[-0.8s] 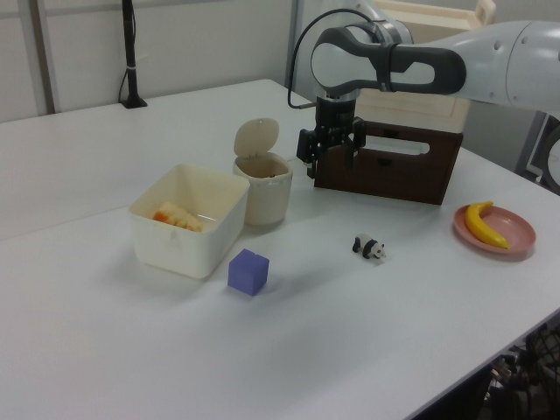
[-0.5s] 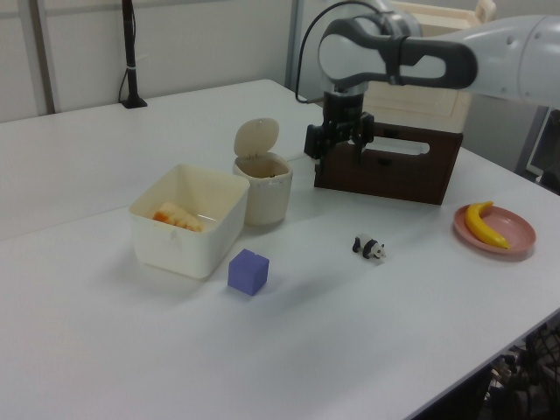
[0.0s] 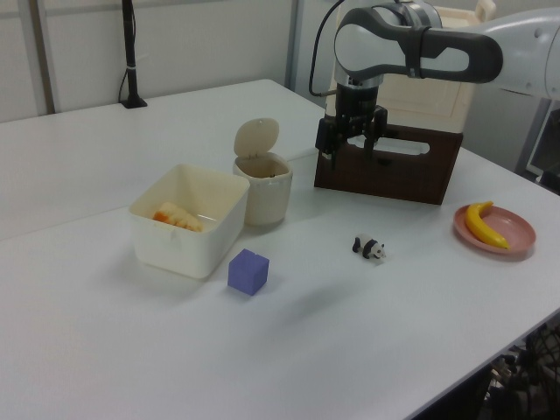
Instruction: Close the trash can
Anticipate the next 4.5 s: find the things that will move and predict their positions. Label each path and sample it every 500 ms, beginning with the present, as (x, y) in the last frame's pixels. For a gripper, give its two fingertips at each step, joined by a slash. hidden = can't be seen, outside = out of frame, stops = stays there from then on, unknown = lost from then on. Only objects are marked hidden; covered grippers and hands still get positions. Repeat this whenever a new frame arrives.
small cream trash can: (263, 176) (263, 176) (263, 176) (263, 176) (263, 176) (263, 176) (263, 178) (264, 186) stops
gripper: (366, 158)/(331, 168) (366, 158)/(332, 168) (362, 164)/(338, 172) (302, 133)/(302, 133) (273, 85)/(272, 85) (248, 113)/(247, 113) (251, 122)/(250, 122) (264, 156)/(263, 156) (266, 166)/(266, 166) (305, 155)/(300, 156)

